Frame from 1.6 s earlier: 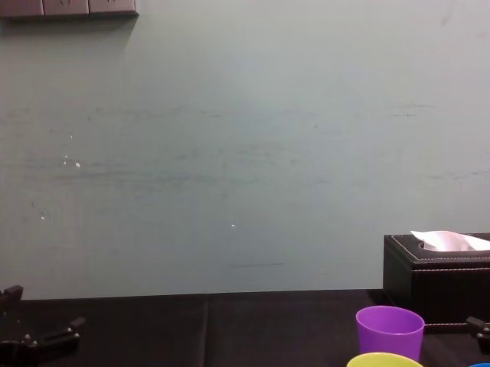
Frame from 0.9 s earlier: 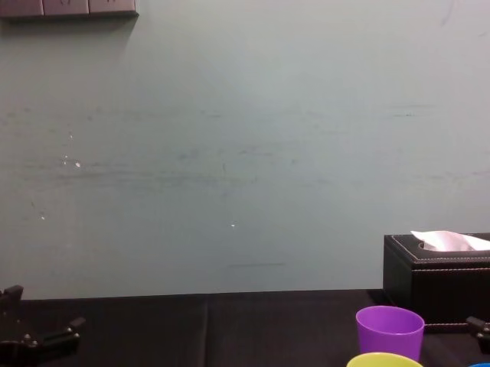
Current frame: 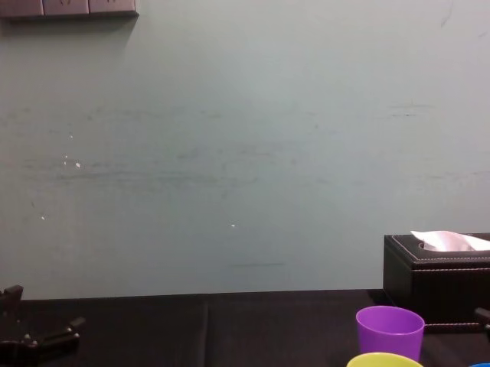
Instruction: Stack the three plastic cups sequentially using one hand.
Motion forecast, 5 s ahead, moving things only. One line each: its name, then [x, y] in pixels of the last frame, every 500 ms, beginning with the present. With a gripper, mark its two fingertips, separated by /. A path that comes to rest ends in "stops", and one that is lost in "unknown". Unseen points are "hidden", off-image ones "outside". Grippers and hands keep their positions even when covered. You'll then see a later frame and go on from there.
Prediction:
blue plastic cup: [487, 365] [487, 365] [487, 365] [487, 365] [487, 365] [487, 365] [485, 365] [482, 365] [480, 365] [476, 351] [459, 278]
right gripper: [479, 316]/[488, 291] outside outside outside outside outside outside outside outside outside [419, 258]/[465, 244]

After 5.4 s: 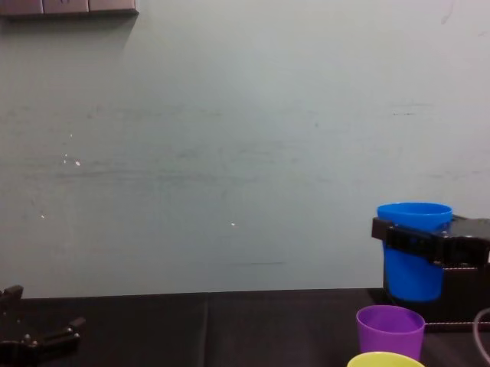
blue plastic cup: [413, 250] [393, 261] [389, 280] [388, 297] [387, 312] [388, 321] [389, 334] [390, 339] stops
right gripper: [377, 228]/[421, 218] [357, 239]/[401, 229] [353, 258]/[397, 246] [351, 278]/[396, 265] [350, 295]/[395, 281] [352, 301]/[397, 286] [350, 302]/[398, 285] [364, 271]/[412, 254] [449, 318]/[488, 289] outside outside

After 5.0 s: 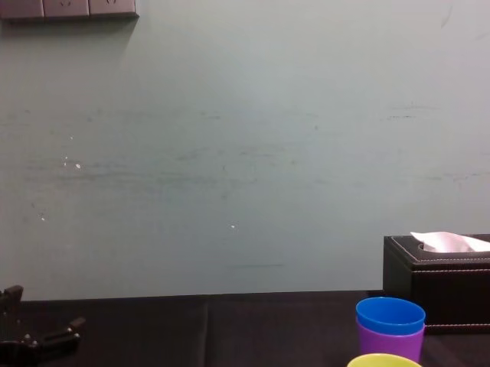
yellow-green plastic cup: [384, 365] [384, 365] [384, 365] [384, 365] [383, 365] [383, 365] [385, 322] [385, 247] [389, 230] [392, 242] [394, 258]
right gripper: outside outside outside [358, 365]/[407, 365] [352, 365]/[402, 364] [349, 365]/[401, 365] [348, 314]/[400, 311] [348, 227]/[399, 218] [354, 209]/[403, 200] [357, 222]/[405, 211] [359, 239]/[407, 226]

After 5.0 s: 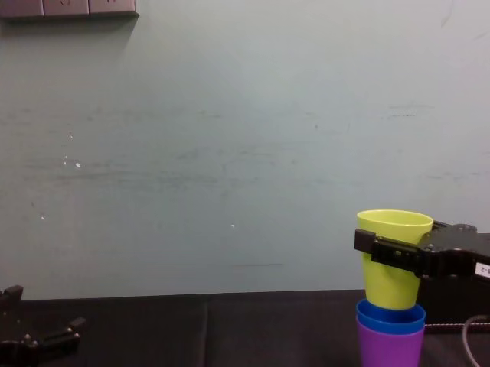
yellow-green plastic cup: [394, 258] [391, 276] [390, 296] [391, 307] [393, 309] [392, 323] [391, 331] stops
right gripper: [359, 239]/[407, 226] [357, 260]/[404, 245] [355, 283]/[403, 266] [357, 296]/[404, 277] [358, 298]/[406, 278] [356, 296]/[403, 272] [383, 298]/[423, 271] [430, 302]/[460, 277] [466, 307]/[488, 282] [460, 314]/[488, 288] [453, 320]/[488, 294]

